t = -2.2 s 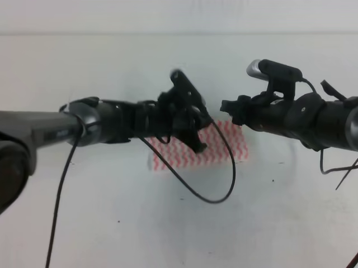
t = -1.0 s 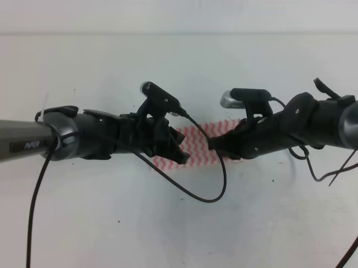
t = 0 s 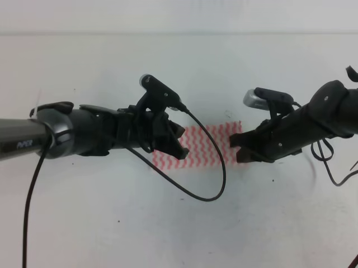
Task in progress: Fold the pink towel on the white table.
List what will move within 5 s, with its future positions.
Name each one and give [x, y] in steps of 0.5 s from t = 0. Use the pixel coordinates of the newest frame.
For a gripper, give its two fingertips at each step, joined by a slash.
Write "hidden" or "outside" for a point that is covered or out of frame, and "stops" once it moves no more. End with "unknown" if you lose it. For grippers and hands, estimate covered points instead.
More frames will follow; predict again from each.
robot's left gripper: [183, 131]/[184, 132] [188, 132]/[189, 133] [194, 134]/[195, 135] [195, 135]/[196, 136] [195, 135]/[196, 136] [195, 135]/[196, 136] [189, 151]/[190, 151] [184, 161]/[185, 162] [182, 158]/[182, 159] [166, 163]/[167, 164] [161, 147]/[162, 147]
robot's right gripper: [240, 157]/[240, 157] [239, 128]/[239, 128] [230, 125]/[230, 125] [230, 128]/[230, 128] [226, 119]/[226, 119] [224, 125]/[224, 125] [227, 100]/[227, 100] [228, 99]/[228, 99] [228, 101]/[228, 101] [227, 106]/[227, 106] [233, 117]/[233, 117]

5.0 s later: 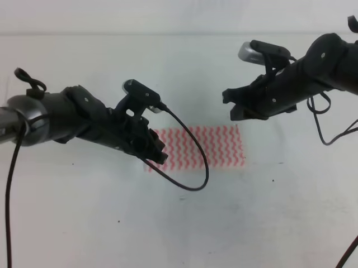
pink zigzag towel: [194, 148] [194, 148] [194, 148] [194, 148] [194, 149] [194, 149] [194, 149] [194, 149] [190, 145] [184, 144] [180, 146]
robot's left gripper: [161, 147]/[162, 147] [159, 144]/[159, 144] [163, 151]/[163, 151] [163, 153]/[163, 153] [163, 153]/[164, 153] [164, 153]/[164, 153] [164, 153]/[164, 153] [164, 153]/[164, 153] [164, 153]/[164, 154] [165, 153]/[165, 153] [176, 137]/[177, 137]
robot's right gripper: [233, 117]/[233, 117] [233, 133]/[233, 133] [242, 129]/[243, 129] [239, 131]/[255, 134] [231, 142]/[251, 146] [222, 147]/[241, 152] [223, 149]/[239, 153] [229, 149]/[231, 150] [217, 125]/[217, 125] [197, 124]/[198, 124] [195, 129]/[196, 129]

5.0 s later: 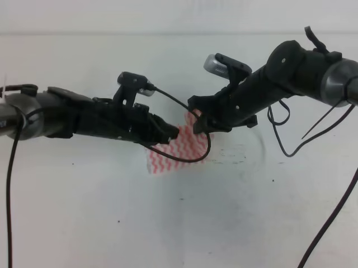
robot's left gripper: [176, 137]/[177, 137] [168, 142]/[168, 143] [152, 142]/[152, 143] [159, 152]/[159, 152] [161, 155]/[162, 155] [162, 154]/[162, 155] [162, 154]/[162, 155] [162, 154]/[162, 155] [162, 155]/[162, 155] [162, 152]/[162, 152] [159, 151]/[159, 151]
robot's right gripper: [195, 129]/[196, 129] [196, 129]/[196, 129] [195, 129]/[196, 129] [195, 129]/[196, 129] [187, 132]/[188, 132] [178, 137]/[178, 137] [175, 137]/[175, 137] [174, 137]/[174, 138] [171, 139]/[171, 139] stops

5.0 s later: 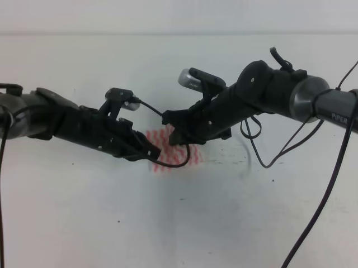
robot's left gripper: [159, 151]/[159, 151] [156, 154]/[156, 155] [156, 155]/[156, 155] [156, 155]/[156, 155] [156, 155]/[156, 155] [156, 155]/[156, 155] [156, 155]/[156, 155] [157, 153]/[157, 153] [159, 147]/[160, 147] [158, 140]/[158, 140] [156, 134]/[157, 134]
robot's right gripper: [170, 139]/[171, 139] [171, 140]/[171, 140] [169, 141]/[169, 141] [166, 142]/[167, 142] [166, 140]/[166, 141] [163, 140]/[166, 141] [153, 138]/[170, 143] [166, 142]/[179, 145] [170, 150]/[173, 150] [161, 153]/[163, 153] [154, 154]/[156, 154]

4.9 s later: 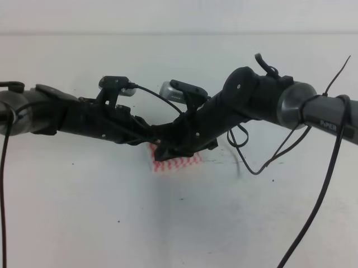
robot's left gripper: [157, 135]/[157, 135] [153, 130]/[154, 130] [139, 113]/[140, 113] [148, 126]/[148, 126] [142, 145]/[142, 145] [140, 144]/[141, 144] [143, 144]/[144, 144] [148, 131]/[148, 131] [151, 114]/[151, 114] [164, 144]/[164, 145] [161, 141]/[161, 141]
robot's right gripper: [154, 155]/[156, 155] [152, 154]/[154, 154] [152, 157]/[154, 157] [167, 150]/[167, 150] [164, 155]/[164, 155] [159, 164]/[159, 164] [156, 163]/[156, 163] [155, 161]/[156, 161] [182, 140]/[182, 140] [202, 126]/[202, 126] [201, 125]/[201, 125]

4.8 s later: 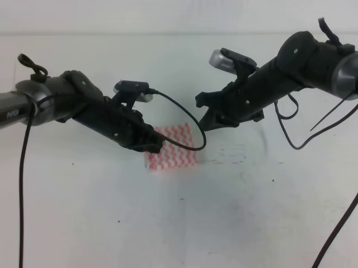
pink zigzag towel: [169, 147] [168, 145] [168, 145] [168, 145] [168, 145] [168, 145] [167, 145] [175, 150] [177, 151] stops
robot's left gripper: [159, 145]/[160, 146] [162, 146]/[162, 146] [151, 143]/[152, 143] [169, 131]/[169, 131] [182, 146]/[182, 146] [183, 134]/[183, 135] [183, 142]/[183, 143] [188, 150]/[189, 150] [192, 132]/[192, 133] [156, 92]/[156, 92] [59, 127]/[59, 127]
robot's right gripper: [201, 125]/[201, 125] [201, 126]/[201, 126] [201, 124]/[201, 124] [209, 118]/[209, 118] [211, 117]/[211, 117] [212, 119]/[212, 119] [214, 120]/[214, 120] [215, 118]/[215, 118] [215, 121]/[215, 121] [233, 95]/[233, 95] [269, 92]/[269, 92]

